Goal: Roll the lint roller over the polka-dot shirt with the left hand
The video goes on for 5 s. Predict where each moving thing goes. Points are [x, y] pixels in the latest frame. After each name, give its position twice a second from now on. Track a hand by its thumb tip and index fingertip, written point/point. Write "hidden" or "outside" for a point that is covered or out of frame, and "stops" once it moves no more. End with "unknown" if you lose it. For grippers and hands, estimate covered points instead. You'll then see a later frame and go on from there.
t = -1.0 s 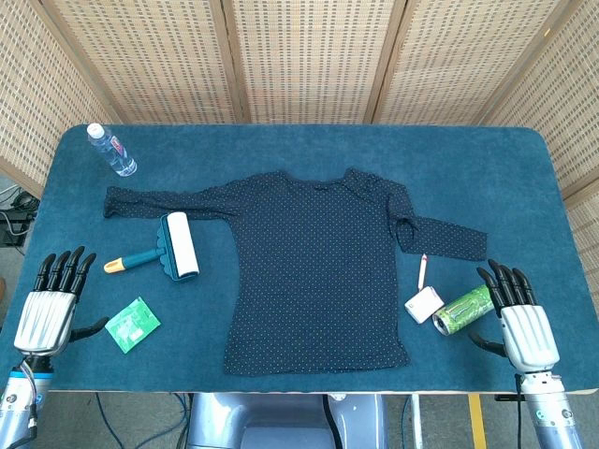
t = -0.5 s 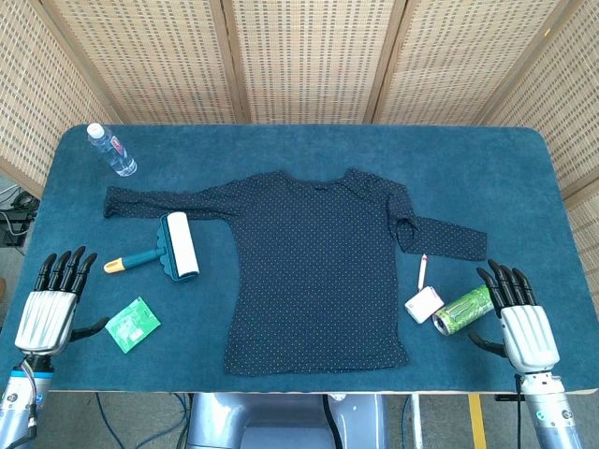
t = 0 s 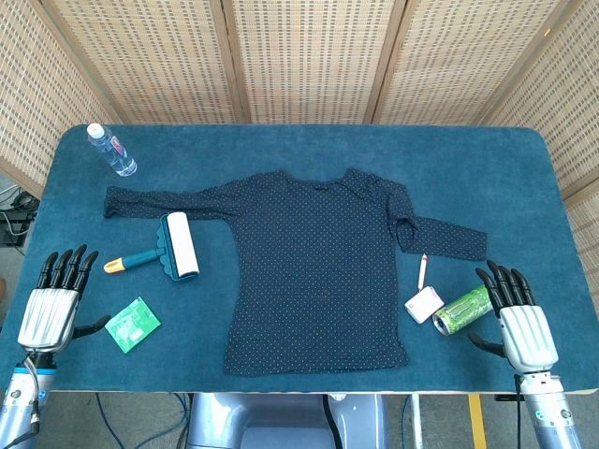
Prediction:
teal lint roller with white roll: [165, 250] [165, 250] [165, 250] [165, 250] [165, 250] [165, 250] [165, 250] [170, 243] [185, 235] [214, 237] [238, 242]
left robot hand: [109, 316]/[97, 252] [109, 290]/[93, 224] [124, 276]/[119, 238] [131, 271]/[125, 245] [133, 263]/[129, 245] [137, 265]/[134, 250] [140, 267]/[137, 253] [144, 260]/[141, 245] [155, 245]/[155, 230] [183, 244]/[187, 229] [211, 246]/[219, 231]
right robot hand: [468, 334]/[476, 268] [468, 334]/[476, 268] [470, 332]/[479, 268] [472, 331]/[480, 267] [472, 331]/[480, 267] [472, 331]/[480, 267] [472, 331]/[480, 267] [473, 330]/[481, 266] [475, 329]/[486, 264] [483, 326]/[494, 260] [487, 323]/[501, 258]

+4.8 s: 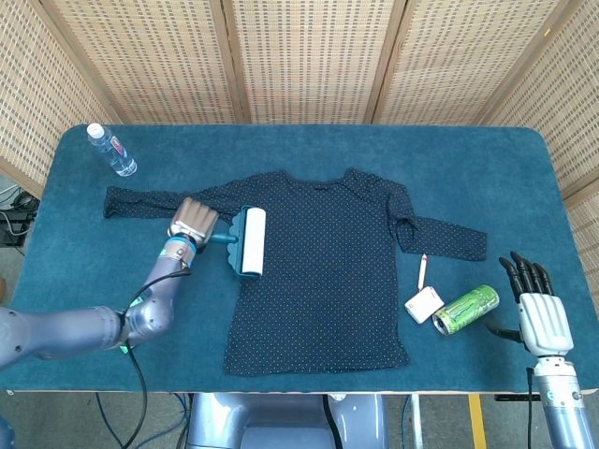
teal lint roller with white roll: [237, 240] [239, 245] [258, 251] [290, 256] [276, 256] [250, 255] [239, 256] [276, 259] [289, 262] [253, 255] [219, 251]
left robot hand: [205, 245]/[214, 229] [220, 248]/[226, 233] [245, 256]/[251, 241] [277, 260]/[283, 245] [263, 260]/[270, 245] [238, 259]/[244, 244] [224, 260]/[231, 244] [263, 263]/[269, 247] [277, 266]/[282, 250] [236, 260]/[242, 242] [197, 256]/[203, 239]
right robot hand: [487, 324]/[500, 258] [487, 323]/[502, 257] [489, 323]/[505, 257] [491, 322]/[508, 256] [488, 326]/[501, 259] [483, 330]/[493, 261] [480, 330]/[490, 263] [482, 330]/[494, 262] [483, 329]/[494, 261] [476, 331]/[486, 264] [470, 333]/[478, 268]

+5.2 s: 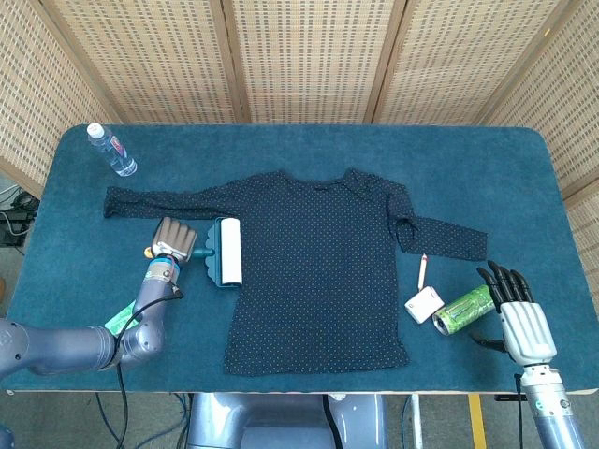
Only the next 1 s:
left robot hand: [190, 258]/[196, 240] [189, 264]/[200, 209] [137, 295]/[131, 234]

